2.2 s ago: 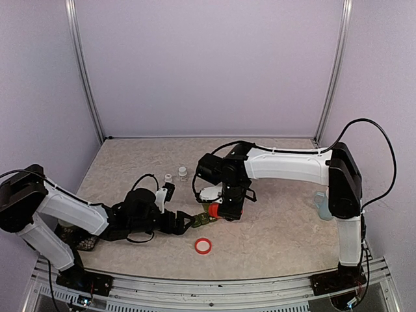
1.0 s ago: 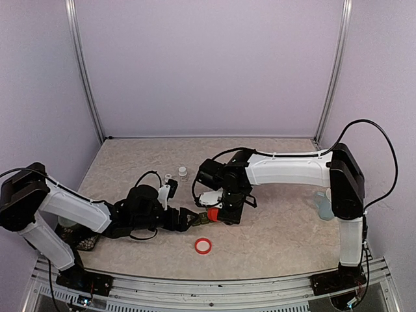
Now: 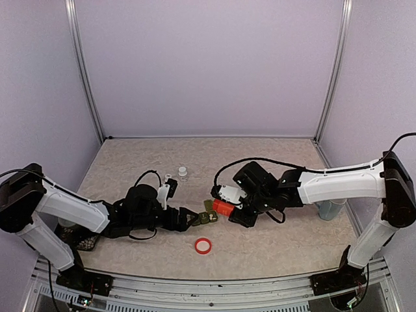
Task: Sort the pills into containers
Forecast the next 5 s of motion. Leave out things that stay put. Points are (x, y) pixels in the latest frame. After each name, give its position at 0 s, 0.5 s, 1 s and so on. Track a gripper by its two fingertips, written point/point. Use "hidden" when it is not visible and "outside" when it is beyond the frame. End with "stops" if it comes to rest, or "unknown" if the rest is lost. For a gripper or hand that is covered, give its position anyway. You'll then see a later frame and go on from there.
red pill bottle: (228, 209) (245, 199) (256, 192) (257, 191) (257, 192) (256, 193) (254, 198) (249, 208) (247, 215) stops
robot's left gripper: (179, 212)/(197, 216) (180, 211)/(198, 215) (193, 196)/(212, 202) (229, 171)/(247, 180) (245, 174)/(260, 185) (249, 178)/(256, 184) (248, 182)/(256, 187) (242, 195)/(251, 201) (244, 200)/(256, 209) (226, 177)/(250, 191) (152, 203)/(176, 209)
robot's right gripper: (231, 218)/(237, 205) (238, 208)/(248, 196) (248, 200)/(259, 187) (246, 201)/(256, 188) (246, 203)/(255, 189) (245, 203)/(255, 190) (240, 207)/(259, 184) (265, 202)/(285, 184) (266, 210)/(287, 194) (258, 208)/(276, 188) (206, 231)/(218, 211)

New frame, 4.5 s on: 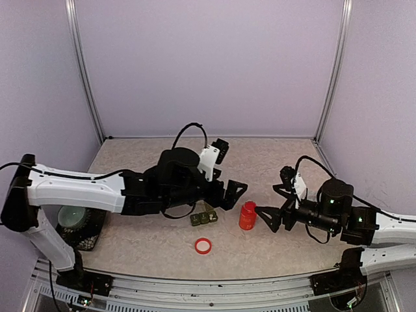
red bottle cap: (203, 246) (203, 246) (203, 246) (203, 246) (202, 246) (208, 196) (218, 192) (222, 192) stops
robot's left gripper: (220, 174)/(246, 188) (150, 203)/(174, 208) (142, 206)/(165, 207) (141, 207)/(164, 209) (141, 208)/(164, 209) (161, 208)/(176, 222) (195, 191)/(207, 225) (204, 181)/(216, 220) (215, 176)/(227, 213) (216, 180)/(226, 210) (219, 181)/(228, 207)
robot's right gripper: (255, 209)/(273, 189) (203, 231)/(216, 212) (198, 243)/(209, 228) (204, 243)/(208, 237) (204, 241)/(205, 240) (212, 193)/(212, 193) (221, 185)/(221, 185) (224, 186)/(224, 186) (221, 189)/(221, 189) stops

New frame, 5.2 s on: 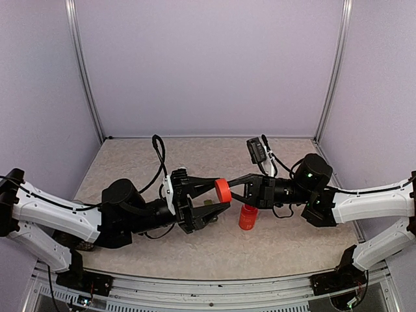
red pill bottle: (248, 215) (248, 215) (248, 215) (248, 215) (249, 215) (250, 215) (250, 215) (250, 215) (250, 215) (249, 216) (238, 218)
red bottle cap: (223, 190) (239, 178) (253, 178) (256, 191) (253, 200) (251, 203) (249, 199) (245, 193) (242, 189) (240, 189) (229, 187)
robot's left gripper: (220, 182)/(228, 202) (227, 179)/(235, 198) (255, 178)/(264, 192) (252, 193)/(261, 202) (248, 197)/(257, 206) (246, 200)/(255, 209) (244, 198)/(254, 207) (240, 189)/(250, 198) (235, 186)/(245, 194) (233, 188)/(242, 196) (230, 188)/(240, 196)
robot's right gripper: (221, 188)/(221, 188) (238, 184)/(237, 176) (273, 183)/(290, 180) (278, 199)/(300, 199) (280, 200)/(302, 201) (272, 212)/(294, 211) (261, 223)/(281, 214) (251, 231)/(270, 217) (244, 232)/(261, 218) (238, 225)/(251, 214) (237, 223)/(245, 213)

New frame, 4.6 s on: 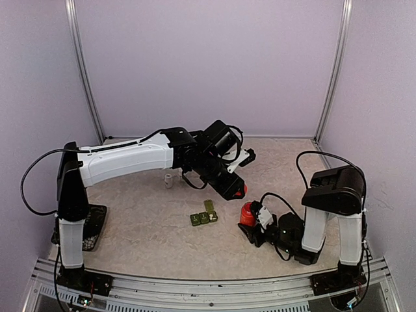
red pill bottle: (248, 216) (237, 218) (225, 223) (214, 237) stops
red bottle cap: (239, 189) (227, 187) (214, 186) (198, 193) (199, 201) (210, 219) (216, 228) stops
robot's left gripper: (232, 188)/(242, 196) (229, 189)/(239, 197) (205, 183)/(216, 192) (189, 192)/(200, 201) (190, 200)/(201, 210) (204, 217)/(214, 228) (212, 223)/(221, 235) (208, 225)/(217, 238) stops
robot's right gripper: (239, 224)/(249, 215) (236, 223)/(244, 212) (213, 239)/(217, 227) (208, 251)/(211, 237) (214, 255)/(220, 231) (240, 231)/(254, 210) (251, 231)/(269, 213) stops

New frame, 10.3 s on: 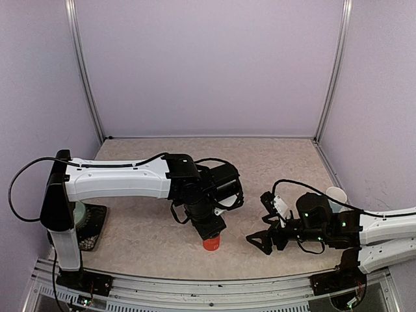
robot's left gripper: (206, 222)/(215, 236) (206, 221)/(215, 235) (204, 223)/(213, 237) (201, 221)/(214, 241) (202, 217)/(217, 239) (200, 216)/(215, 237) (200, 216)/(213, 234) (200, 207)/(215, 224) (187, 207)/(204, 221) stops
robot's right gripper: (247, 238)/(263, 220) (247, 238)/(263, 220) (247, 238)/(263, 220) (247, 238)/(263, 220) (252, 254)/(263, 233) (226, 249)/(237, 226) (213, 250)/(222, 225) (215, 241)/(225, 216) (212, 233)/(226, 214) (208, 225)/(225, 206) (207, 224)/(226, 205)

